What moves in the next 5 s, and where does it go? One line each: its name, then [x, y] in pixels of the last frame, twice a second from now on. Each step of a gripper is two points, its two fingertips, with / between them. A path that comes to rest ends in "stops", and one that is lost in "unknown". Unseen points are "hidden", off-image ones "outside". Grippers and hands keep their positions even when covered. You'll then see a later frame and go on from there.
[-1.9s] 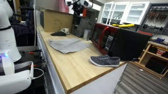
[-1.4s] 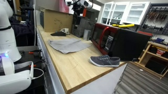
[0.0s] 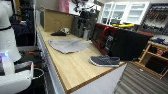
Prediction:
gripper: [83, 31]/[79, 29] [86, 34]/[81, 33] [87, 37]/[82, 36] [88, 37]/[82, 36] [88, 42]/[83, 40] [88, 43]/[84, 41] [88, 44]/[85, 42] [90, 44]/[87, 42] [91, 46]/[88, 43] [91, 47]/[89, 44] [90, 46]/[89, 43]

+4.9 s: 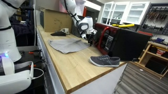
gripper: [91, 46]/[89, 43] [89, 45]/[88, 44] [88, 45]/[88, 44] [88, 46]/[87, 44] [87, 46]/[84, 43] [86, 43]/[82, 41] [85, 43]/[81, 42] [85, 44]/[81, 43] [86, 44]/[82, 44] [88, 45]/[84, 45] [88, 46]/[86, 46]

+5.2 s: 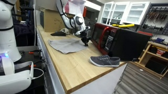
gripper: [87, 46]/[86, 46] [87, 45]/[85, 45] [86, 43]/[82, 43] [85, 44]/[81, 42] [84, 44]/[81, 43] [83, 43]/[82, 43] [84, 44]/[81, 43] [86, 45]/[82, 44] [84, 45]/[83, 45] [84, 45]/[84, 45] [84, 43]/[84, 43]

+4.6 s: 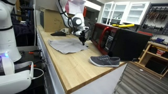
gripper: [84, 45]/[84, 45] [85, 42]/[85, 42] [86, 43]/[84, 43] [89, 43]/[84, 42] [89, 45]/[85, 44] [88, 45]/[88, 45] [88, 43]/[88, 43] [83, 42]/[83, 42] [78, 43]/[77, 43] [76, 44]/[76, 44] [72, 44]/[72, 44]

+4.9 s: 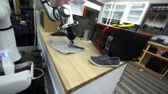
gripper: [73, 43]/[73, 43] [69, 45]/[69, 45] [67, 47]/[67, 47] [66, 48]/[66, 48] [65, 50]/[65, 50] [66, 50]/[63, 50] [67, 46]/[61, 43] [64, 41]/[60, 37] [62, 40]/[59, 36] [61, 39]/[59, 36] [60, 40]/[59, 39]

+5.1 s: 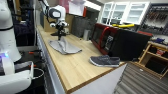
grey cloth: [64, 47] [64, 47] [63, 45] [61, 44] [61, 44] [62, 45] stops
gripper: [60, 40]/[59, 39] [58, 39]/[58, 39] [55, 35]/[55, 35] [52, 31]/[52, 30] [53, 31]/[52, 31] [53, 34]/[50, 31] [63, 35]/[58, 31] [72, 42]/[66, 38] [72, 43]/[67, 39] [73, 44]/[67, 40] [77, 48]/[70, 44]

